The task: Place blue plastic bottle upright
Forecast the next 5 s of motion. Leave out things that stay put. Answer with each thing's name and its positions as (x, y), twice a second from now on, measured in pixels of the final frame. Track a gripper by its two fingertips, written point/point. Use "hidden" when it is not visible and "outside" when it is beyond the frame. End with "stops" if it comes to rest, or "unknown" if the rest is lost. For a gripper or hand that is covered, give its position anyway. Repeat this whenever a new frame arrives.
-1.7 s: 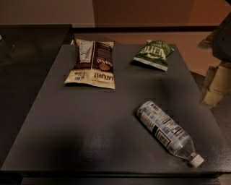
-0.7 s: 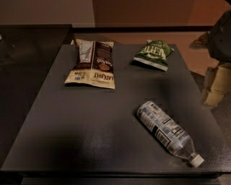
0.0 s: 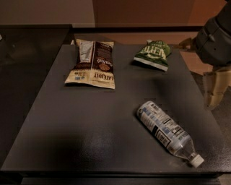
robot gripper: (173, 47)/(207, 109) (166, 62)/(215, 114) (159, 76)/(223, 119) (154, 91)/(229, 123) (155, 108)/(230, 125) (155, 116)/(230, 125) (146, 125)/(222, 124) (137, 142)/(210, 126) (137, 149)/(205, 128) (139, 153)/(203, 128) (141, 156)/(200, 128)

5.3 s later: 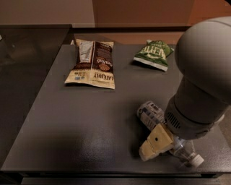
clear plastic bottle with blue label: (168, 132) (168, 132) (165, 133) (161, 130) (156, 121) (151, 112) (149, 103) (147, 97) (145, 93) (142, 89) (144, 86)
robot gripper: (142, 158)/(198, 128) (147, 157)/(193, 130) (153, 155)/(186, 134) (156, 151)/(180, 137) (149, 142)/(176, 134) (141, 132)/(171, 130) (132, 118)/(164, 124) (127, 105)/(155, 121) (123, 94)/(148, 116) (118, 86)/(142, 112) (117, 78)/(138, 108)

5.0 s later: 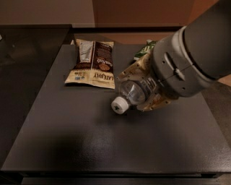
clear plastic bottle with blue label: (144, 86) (150, 90) (159, 92) (168, 94) (177, 96) (187, 85) (193, 73) (191, 73) (184, 74) (176, 75) (167, 78)
robot gripper: (117, 78)/(138, 108) (126, 81)/(141, 112) (137, 81)/(148, 111) (149, 81)/(157, 109) (161, 80)/(166, 106) (173, 68)/(176, 94) (185, 53)/(181, 79) (183, 53)/(179, 79) (178, 52)/(172, 79) (172, 51)/(164, 80) (167, 53)/(157, 80)

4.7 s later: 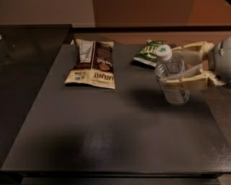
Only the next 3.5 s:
clear plastic bottle with blue label: (172, 76) (165, 78) (158, 82) (152, 86) (150, 91) (150, 95) (152, 98) (154, 100)
robot gripper: (169, 52)/(160, 80) (166, 53)/(155, 80) (162, 57)/(149, 82) (158, 63)/(144, 85) (157, 68)/(144, 90) (158, 72)/(144, 95) (160, 75)/(147, 98) (162, 77)/(149, 101)

